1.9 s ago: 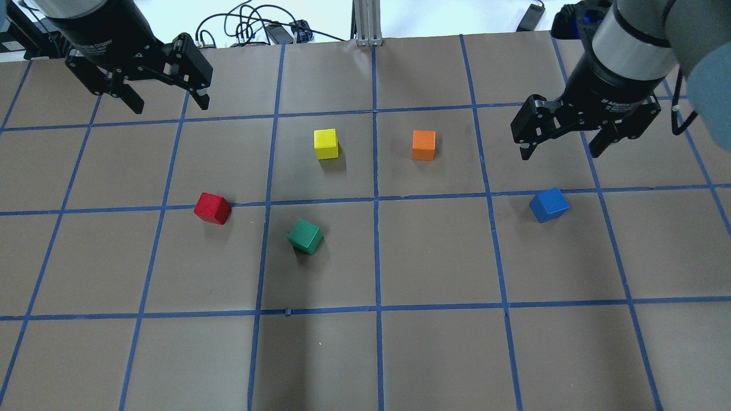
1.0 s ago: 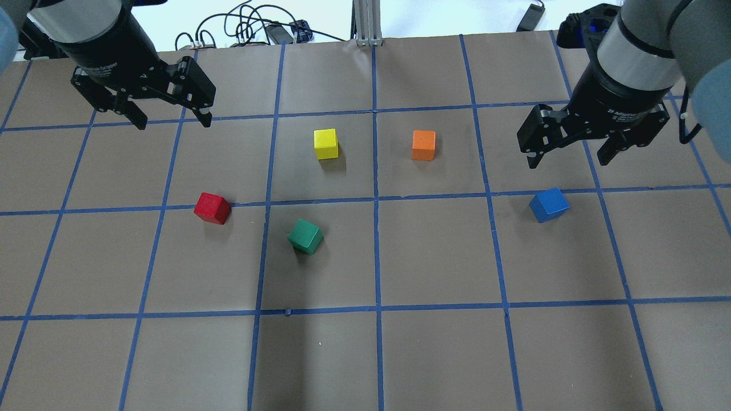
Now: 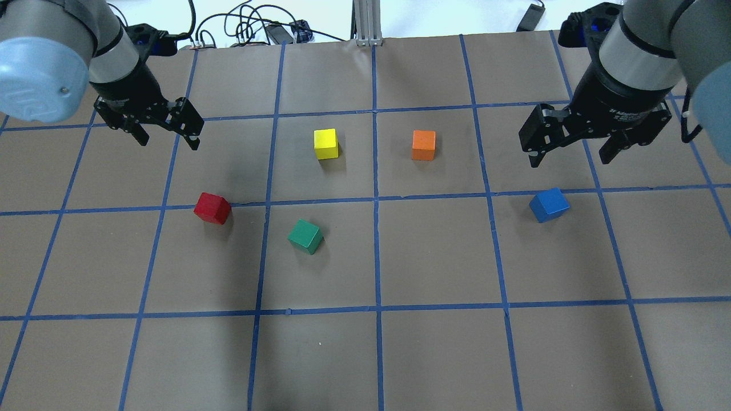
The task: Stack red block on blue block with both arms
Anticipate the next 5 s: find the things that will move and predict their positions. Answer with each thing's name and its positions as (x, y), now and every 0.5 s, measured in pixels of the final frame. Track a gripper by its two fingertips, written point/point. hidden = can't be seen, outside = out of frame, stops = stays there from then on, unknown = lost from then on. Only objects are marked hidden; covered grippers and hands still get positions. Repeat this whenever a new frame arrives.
red block: (212, 208) (212, 208) (212, 208) (216, 201) (244, 178) (332, 171) (364, 184) (369, 198) stops
robot's left gripper: (148, 142)/(195, 145) (170, 171)/(209, 179) (188, 193)/(223, 203) (202, 198)/(223, 204) (234, 167)/(257, 169) (323, 158)/(349, 157) (352, 181)/(377, 181) (355, 196)/(381, 197) (318, 164)/(361, 164) (229, 129)/(278, 131) (147, 131)/(206, 133)
robot's right gripper: (535, 161)/(599, 158) (534, 160)/(598, 157) (532, 162)/(596, 159) (534, 160)/(599, 157) (535, 156)/(600, 153) (535, 155)/(599, 152) (535, 155)/(599, 152) (533, 150)/(597, 146) (529, 153)/(590, 150) (506, 151)/(561, 149) (451, 140)/(500, 140)

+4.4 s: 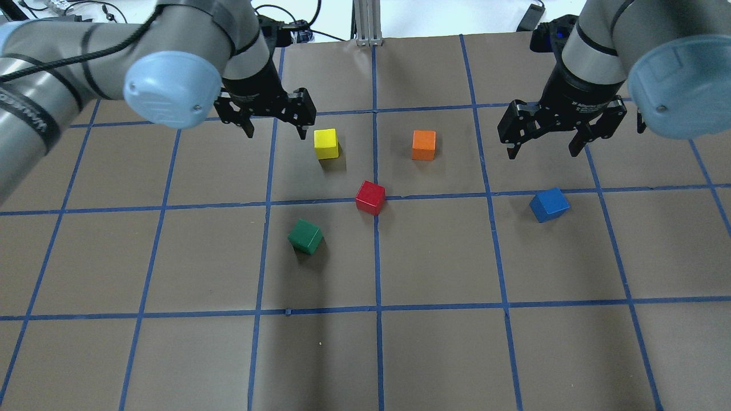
red block: (370, 198) (370, 198) (370, 198) (370, 198) (370, 198) (370, 198) (370, 192) (374, 167) (445, 134) (532, 132) (548, 151)
robot's left gripper: (252, 134)/(300, 135) (155, 130)/(213, 134) (138, 127)/(197, 129) stops
robot's right gripper: (512, 154)/(569, 152) (465, 141)/(515, 140) (404, 143)/(450, 150) (368, 161)/(410, 172) (357, 182)/(397, 192) (355, 191)/(394, 202) (362, 194)/(384, 200) (364, 165)/(388, 171) (432, 129)/(460, 133) (520, 131)/(550, 129) (559, 156)/(587, 152)

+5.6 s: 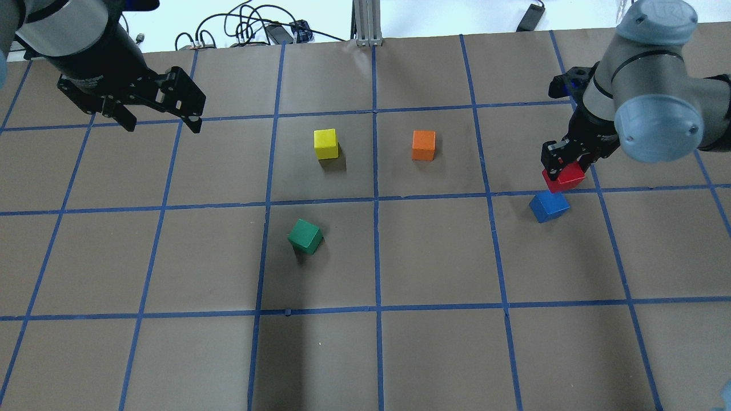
red block: (563, 175) (559, 189) (559, 195) stops
robot's right gripper: (554, 176)/(579, 170) (549, 189)/(574, 183) (549, 198)/(573, 192) (552, 198)/(576, 192) (552, 198)/(576, 193) (547, 197)/(583, 189) (551, 186)/(594, 177) (568, 139)/(621, 132) (529, 116)/(587, 109) (490, 122)/(550, 120) (496, 120)/(556, 120)

